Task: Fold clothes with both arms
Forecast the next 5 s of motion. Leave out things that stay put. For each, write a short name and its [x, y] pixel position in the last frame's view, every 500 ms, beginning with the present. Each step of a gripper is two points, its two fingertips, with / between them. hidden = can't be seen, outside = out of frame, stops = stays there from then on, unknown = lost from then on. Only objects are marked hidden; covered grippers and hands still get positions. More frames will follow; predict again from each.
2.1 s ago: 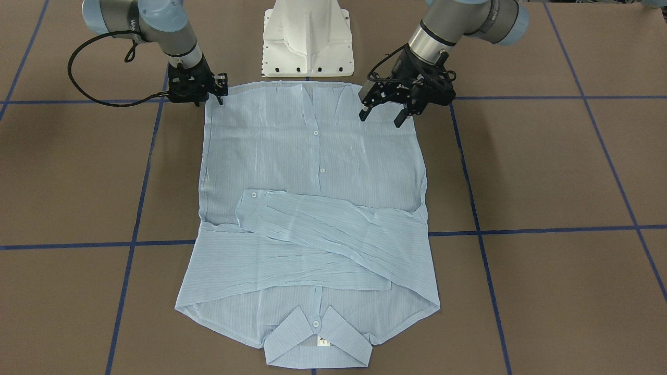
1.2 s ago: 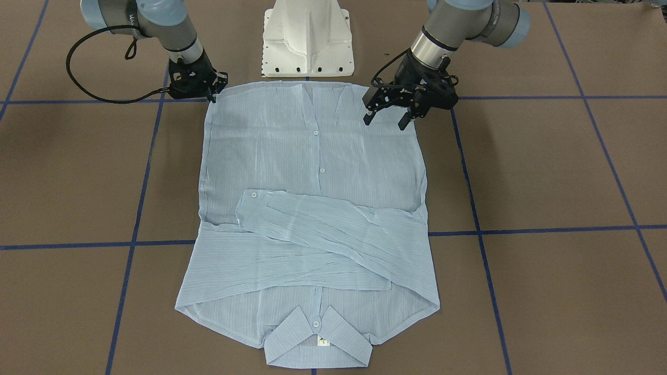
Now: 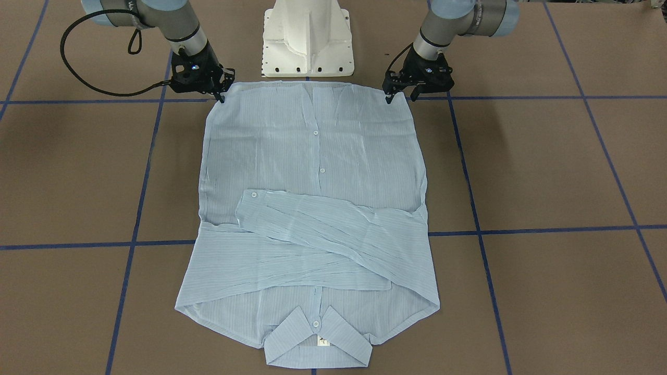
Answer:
light blue button-up shirt: [312, 222] [312, 222] [312, 222] [312, 223] [312, 224] [312, 228] [312, 232] [312, 237] [312, 248] [313, 259] [313, 265]
robot's left gripper: [408, 103]/[391, 105] [399, 104]/[394, 105] [401, 100]/[401, 100] [406, 101]/[406, 101] [410, 104]/[410, 104] [413, 109]/[413, 109] [409, 127]/[409, 127] [431, 172]/[431, 172] [427, 199]/[427, 199] [439, 247]/[439, 247] [440, 273]/[439, 273]
robot's right gripper: [222, 102]/[222, 102] [220, 105]/[220, 105] [215, 110]/[215, 110] [214, 111]/[214, 111] [213, 109]/[213, 109] [208, 111]/[208, 111] [206, 123]/[206, 123] [201, 159]/[201, 159] [193, 200]/[192, 200] [183, 238]/[183, 238] [184, 268]/[184, 268]

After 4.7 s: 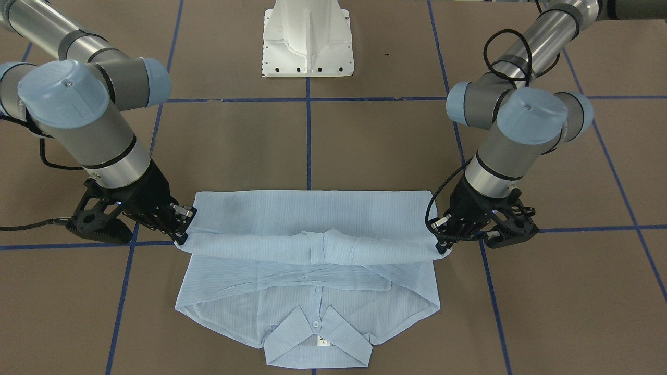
light blue button-up shirt: [313, 264] [313, 266] [314, 269] [314, 269] [314, 269] [314, 270] [314, 270] [314, 270] [314, 269] [314, 269] [297, 238]
robot's left gripper: [441, 260]/[440, 260] [440, 279]/[439, 279] [443, 285]/[443, 285] [443, 287]/[443, 288] [445, 287]/[438, 288] [460, 281]/[428, 288] [461, 279]/[427, 287] [462, 278]/[428, 287] [462, 278]/[429, 286] [463, 277]/[430, 285] [466, 273]/[433, 280]
robot's right gripper: [181, 250]/[181, 250] [188, 276]/[188, 276] [187, 284]/[187, 284] [182, 284]/[182, 284] [185, 284]/[178, 283] [189, 280]/[155, 277] [207, 238]/[169, 238] [217, 209]/[183, 210] [212, 208]/[198, 208] [203, 207]/[203, 207] [194, 161]/[194, 161]

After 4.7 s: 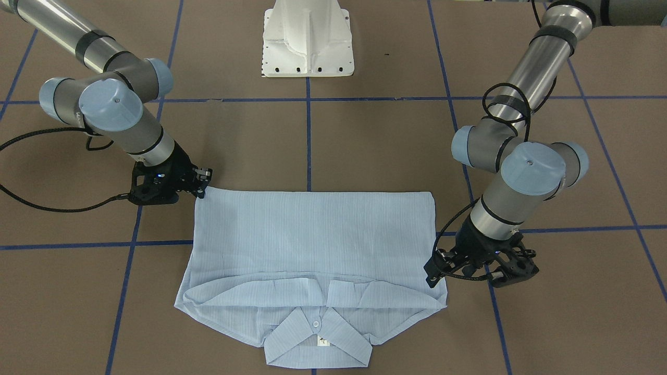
light blue button-up shirt: [314, 269] [286, 220] [259, 171] [246, 148] [246, 149] [246, 149] [246, 149] [246, 149] [246, 149] [247, 150] [254, 157]
robot's left gripper: [464, 276]/[430, 284] [468, 271]/[434, 279] [470, 268]/[437, 275] [465, 260]/[433, 267] [431, 236]/[399, 240] [376, 178]/[345, 183] [362, 159]/[335, 165] [369, 158]/[343, 165] [370, 155]/[345, 162] [365, 154]/[346, 160] [350, 150]/[350, 150]
robot's right gripper: [202, 197]/[201, 197] [191, 136]/[190, 136] [203, 55]/[203, 55] [214, 27]/[205, 30] [226, 43]/[195, 52] [221, 63]/[188, 71] [218, 68]/[184, 76] [220, 69]/[186, 77] [219, 71]/[185, 79] [217, 73]/[183, 80] [215, 76]/[181, 83]

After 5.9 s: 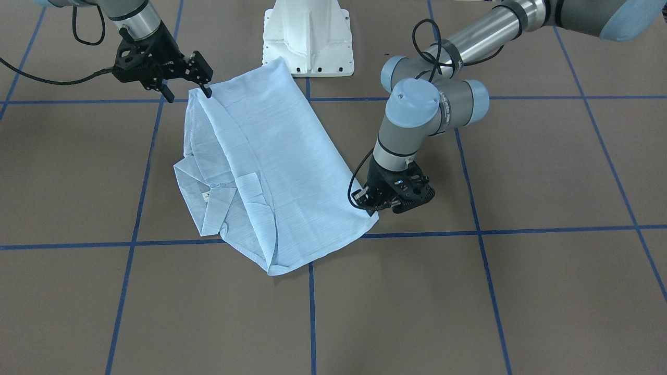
light blue button-up shirt: [268, 170] [289, 199] [304, 219] stops
robot's left gripper: [371, 214]/[371, 214] [382, 286]/[382, 286] [378, 306]/[377, 306] [404, 305]/[376, 309] [427, 268]/[387, 270] [433, 225]/[394, 223] [427, 218]/[389, 216] [425, 218]/[387, 215] stops
robot's right gripper: [209, 97]/[175, 102] [217, 106]/[183, 110] [219, 106]/[184, 111] [231, 110]/[197, 115] [257, 116]/[223, 122] [287, 120]/[253, 124] [289, 123]/[255, 128] [285, 124]/[253, 129] [281, 126]/[249, 131] [270, 132]/[237, 137] [233, 133]/[199, 137]

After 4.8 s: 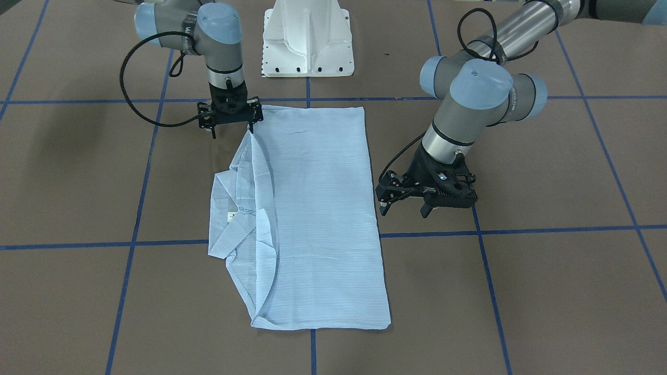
robot's left gripper: [421, 216]/[383, 214] [419, 215]/[381, 212] [390, 180]/[355, 177] [369, 124]/[338, 125] [365, 112]/[336, 116] [367, 114]/[341, 118] [364, 113]/[342, 118] [359, 114]/[343, 117] [359, 114]/[344, 117] stops
robot's right gripper: [250, 133]/[216, 138] [219, 133]/[183, 137] [228, 118]/[191, 123] [241, 106]/[204, 111] stops

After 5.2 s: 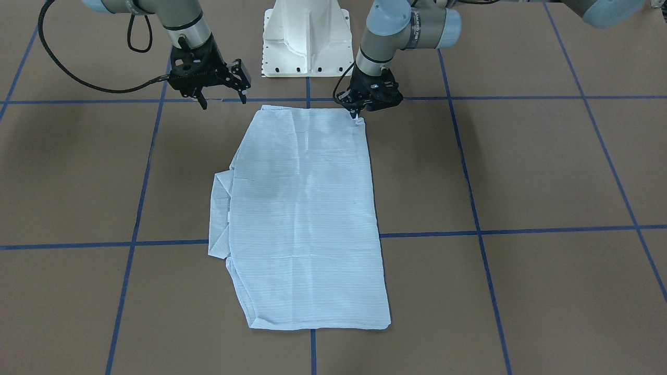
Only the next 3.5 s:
robot's left gripper: [355, 118]/[353, 119] [349, 111]/[349, 111] [345, 108]/[345, 108] stops
robot's right gripper: [243, 103]/[207, 108] [247, 100]/[211, 105] [272, 94]/[239, 92] [278, 106]/[252, 94] [283, 114]/[258, 100] stops

